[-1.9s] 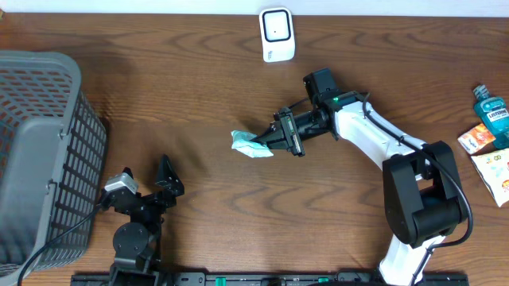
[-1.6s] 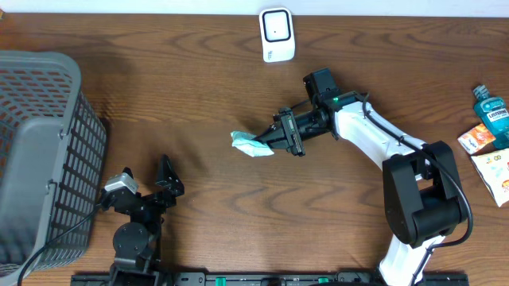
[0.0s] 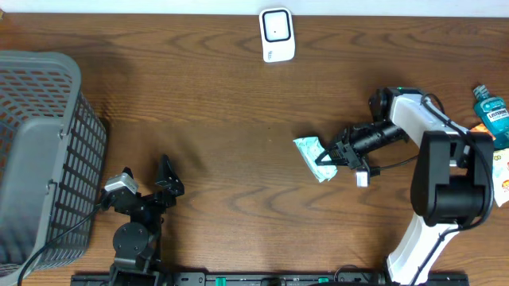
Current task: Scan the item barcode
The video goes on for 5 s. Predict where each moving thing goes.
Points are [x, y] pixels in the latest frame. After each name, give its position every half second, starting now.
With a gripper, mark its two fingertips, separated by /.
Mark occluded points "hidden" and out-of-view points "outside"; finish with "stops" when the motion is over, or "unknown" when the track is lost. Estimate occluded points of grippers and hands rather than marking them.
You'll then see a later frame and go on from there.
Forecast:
light teal packet: [315, 159] [306, 172] [307, 172] [301, 164] [298, 170] [291, 163] [278, 142] [271, 113] [274, 72] [271, 50] [265, 45]
robot's right gripper: [317, 161]/[317, 161] [307, 174]/[307, 174] [310, 174]/[310, 174] [304, 166]/[304, 166] [303, 169]/[303, 169] [295, 187]/[295, 187] [295, 169]/[295, 169] [268, 97]/[268, 97] [272, 71]/[272, 71] [279, 47]/[279, 47] [267, 28]/[267, 28]

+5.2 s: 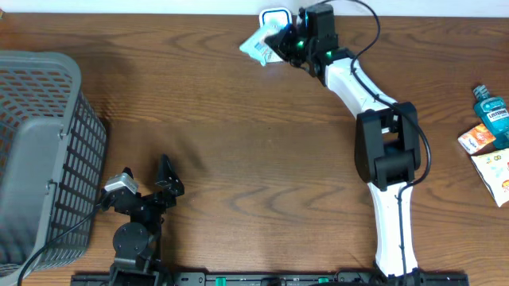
light teal packet: [262, 44] [270, 48] [327, 68] [425, 104] [468, 122] [475, 129] stops
robot's right gripper: [269, 40]/[269, 40] [271, 50]/[271, 50] [334, 60]/[334, 60] [444, 95]/[444, 95] [488, 114]/[492, 118] [455, 73]/[486, 100] [477, 30]/outside [489, 115]/outside [464, 194]/outside [446, 173]/outside [385, 162]/[439, 149]

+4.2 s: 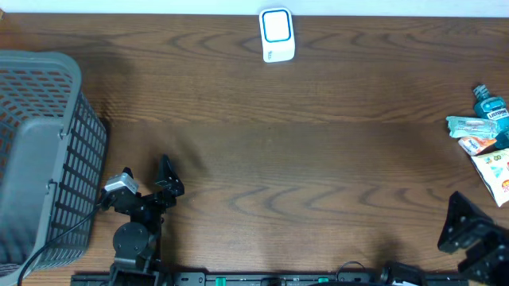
robot's left gripper: [129, 168]/[164, 156] [129, 168]/[164, 156] [129, 168]/[164, 156] [129, 168]/[164, 156] [129, 168]/[164, 156] [129, 168]/[164, 156] [129, 168]/[164, 156] [130, 165]/[170, 159] [136, 162]/[178, 162] stops
robot's right gripper: [460, 189]/outside [421, 167]/[483, 167] [371, 163]/[423, 147] [358, 162]/[402, 152] [362, 163]/[404, 160] stops

